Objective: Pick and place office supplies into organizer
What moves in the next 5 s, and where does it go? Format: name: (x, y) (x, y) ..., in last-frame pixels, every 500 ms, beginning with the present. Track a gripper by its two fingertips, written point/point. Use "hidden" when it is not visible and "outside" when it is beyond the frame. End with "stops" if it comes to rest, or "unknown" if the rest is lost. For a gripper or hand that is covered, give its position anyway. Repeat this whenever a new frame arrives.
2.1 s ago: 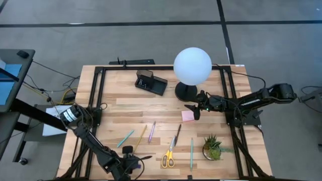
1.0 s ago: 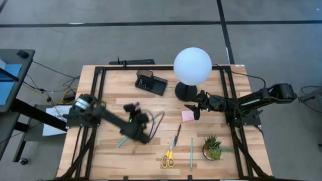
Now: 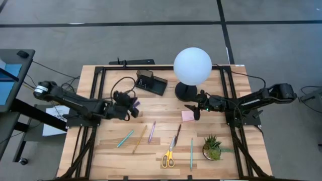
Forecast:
small purple eraser: (136, 104) (137, 104) (137, 104) (137, 104) (140, 99) (144, 90) (148, 84) (150, 82) hidden hidden (154, 89)
black mesh desk organizer: (151, 83) (151, 83) (151, 83) (151, 83) (151, 83) (151, 83) (152, 82) (155, 82) (157, 83) stops
robot's left gripper: (138, 98)/(138, 98) (136, 104)/(138, 105) (135, 104)/(139, 108) (136, 104)/(140, 107) (137, 104)/(138, 105) (143, 92)/(144, 92) (147, 83)/(148, 84) (150, 79)/(153, 81) (153, 83)/(157, 86) (156, 92)/(160, 95) (146, 88)/(150, 93)
robot's right gripper: (184, 105)/(186, 100) (184, 105)/(186, 100) (184, 105)/(186, 100) (184, 105)/(186, 100) (184, 105)/(186, 100) (184, 105)/(186, 99) (184, 104)/(186, 99) (185, 105)/(187, 100) (185, 105)/(187, 100) (187, 116)/(188, 110) (189, 123)/(188, 118)

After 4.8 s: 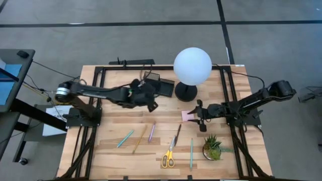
pink sticky note pad: (188, 116) (188, 116) (188, 116) (188, 115) (184, 111) (176, 101) (167, 91) (165, 87) (166, 87) (167, 87) (166, 94)
robot's left gripper: (150, 89)/(154, 93) (144, 90)/(148, 95) (143, 89)/(147, 94) (141, 90)/(145, 95) (140, 93)/(143, 98) (139, 92)/(143, 98) (139, 93)/(143, 98) (138, 94)/(142, 99) (137, 96)/(141, 101) stops
robot's right gripper: (188, 120)/(187, 114) (189, 121)/(189, 116) (185, 123)/(185, 116) (184, 121)/(184, 117) (180, 112)/(181, 112) (167, 98)/(167, 98) (162, 88)/(162, 88) (158, 87)/(158, 87) (161, 89)/(162, 86) (159, 98)/(160, 95) (158, 102)/(159, 99)

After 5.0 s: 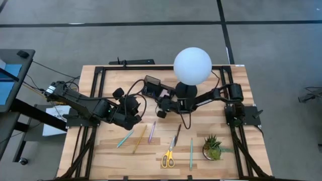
teal pen: (125, 138) (125, 138) (125, 138) (125, 139) (126, 141) (126, 142) (126, 142) (126, 141) (128, 137) (129, 133) (130, 125)
robot's left gripper: (137, 98)/(140, 103) (136, 101)/(139, 105) (125, 102)/(129, 106) (127, 128)/(130, 131) (130, 130)/(134, 133) (127, 140)/(130, 143) (129, 137)/(131, 141) (130, 137)/(132, 141) (130, 137)/(131, 138) (130, 131)/(130, 132) (135, 118)/(135, 118)
robot's right gripper: (158, 102)/(159, 99) (163, 111)/(164, 108) (179, 105)/(180, 103) (185, 109)/(185, 107) (184, 106)/(185, 104) (185, 101)/(185, 98) (185, 102)/(185, 99) (185, 105)/(184, 103) (185, 109)/(185, 107) (185, 107)/(185, 105) (185, 103)/(185, 100)

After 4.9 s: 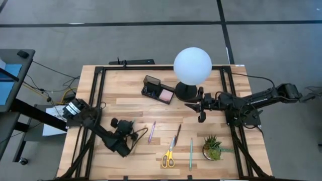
teal pen: (130, 129) (133, 110) (138, 91) (149, 75) hidden hidden hidden hidden (148, 88) stops
robot's left gripper: (133, 122)/(133, 122) (137, 99)/(137, 99) (138, 82)/(138, 82) (151, 72)/(152, 72) (151, 77)/(151, 77) (151, 82)/(151, 82) (149, 81)/(149, 82) (152, 80)/(152, 82) (145, 84)/(146, 88) (140, 79)/(143, 83) (142, 115)/(146, 118)

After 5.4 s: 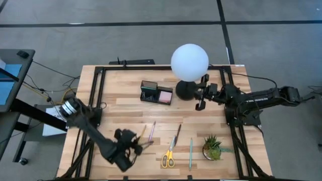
yellow pencil: (140, 139) (140, 139) (140, 139) (140, 139) (139, 137) (137, 125) (141, 94) (147, 83) (150, 83) (150, 84) (146, 85)
robot's left gripper: (137, 134)/(141, 136) (133, 145)/(136, 147) (134, 145)/(137, 147) (134, 145)/(138, 147) (138, 143)/(138, 143) (134, 129)/(135, 129) (131, 98)/(131, 98) (137, 85)/(137, 86) (139, 83)/(139, 84) (142, 82)/(142, 83) (140, 85)/(140, 87)
robot's right gripper: (186, 87)/(187, 85) (181, 87)/(182, 84) (175, 100)/(175, 97) (176, 107)/(176, 104) (177, 107)/(177, 104) (177, 106)/(177, 103) (176, 111)/(176, 108) (176, 118)/(176, 115) stops

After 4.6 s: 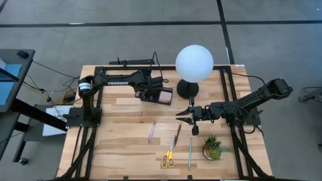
robot's left gripper: (143, 81)/(143, 82) (142, 90)/(142, 91) (148, 105)/(148, 107) (147, 125)/(149, 127) (150, 129)/(153, 133) (147, 132)/(150, 136) (142, 127)/(145, 132) stops
robot's right gripper: (176, 118)/(176, 116) (176, 119)/(176, 116) (177, 122)/(176, 119) (176, 118)/(176, 116) (175, 113)/(175, 110) (175, 112)/(175, 109) (176, 117)/(175, 115) (177, 122)/(176, 119) (175, 114)/(175, 111) (177, 121)/(176, 118) (182, 137)/(181, 134)

